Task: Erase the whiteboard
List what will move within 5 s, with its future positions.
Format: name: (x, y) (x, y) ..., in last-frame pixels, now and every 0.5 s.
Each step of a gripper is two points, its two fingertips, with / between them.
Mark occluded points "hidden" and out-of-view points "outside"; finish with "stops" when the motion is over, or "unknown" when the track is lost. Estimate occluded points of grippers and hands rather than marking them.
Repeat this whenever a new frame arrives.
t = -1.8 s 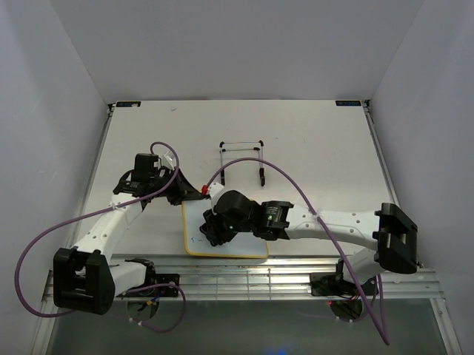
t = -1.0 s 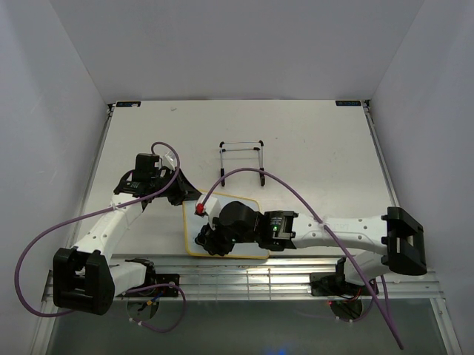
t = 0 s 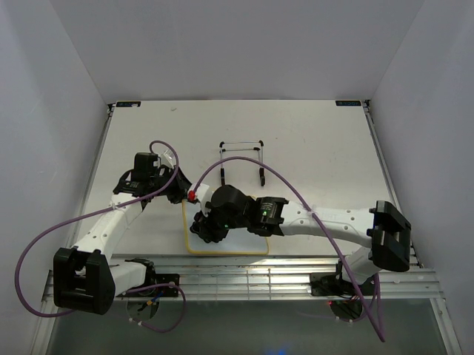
yellow-framed whiteboard: (223, 223) (223, 220) (225, 220) (225, 221) (220, 216) (212, 205) (216, 209) (216, 209) (219, 206) (236, 170) (247, 145)
black bone-shaped eraser: (200, 231) (206, 227) (245, 221) (273, 212) (295, 205) (307, 210) stops
robot's left gripper: (201, 195)/(201, 195) (201, 193)/(201, 193) (202, 194)/(202, 194) (203, 194)/(203, 193) (196, 187)/(196, 187) (191, 184)/(191, 184) (197, 187)/(197, 187) (197, 187)/(197, 187) (199, 187)/(200, 187) (213, 148)/(213, 148) (232, 117)/(232, 117)
robot's right gripper: (201, 233)/(204, 227) (200, 228)/(205, 223) (243, 224)/(248, 221) (264, 226)/(268, 225) (296, 199)/(303, 198) (304, 210)/(310, 210) (301, 211)/(312, 211) (294, 208)/(317, 207) (300, 199)/(323, 197) (304, 194)/(328, 192) (304, 193)/(328, 189)

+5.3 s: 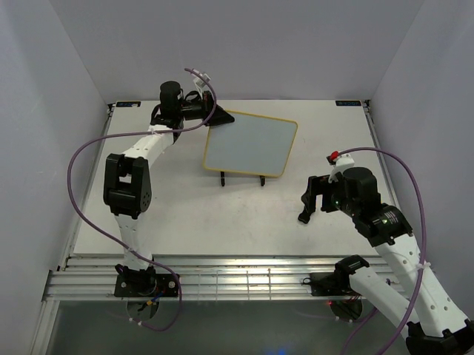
yellow-framed whiteboard: (250, 143) (246, 140) (247, 145) (247, 150) (241, 151) stops
robot's left gripper: (234, 118)/(234, 118) (230, 114)/(230, 114) (229, 120)/(229, 120) (224, 131)/(224, 131) (218, 134)/(218, 134) (219, 142)/(219, 145) (218, 131)/(219, 141) (197, 110)/(209, 117) (142, 111)/(164, 104) (119, 170)/(146, 164) (113, 179)/(142, 173)
robot's right gripper: (303, 197)/(326, 192) (300, 199)/(323, 193) (297, 199)/(319, 192) (299, 196)/(321, 187) (299, 197)/(320, 187) (299, 197)/(320, 187) (298, 198)/(319, 187) (297, 197)/(319, 187) (307, 183)/(332, 179) (327, 180)/(355, 178) (334, 186)/(363, 183)

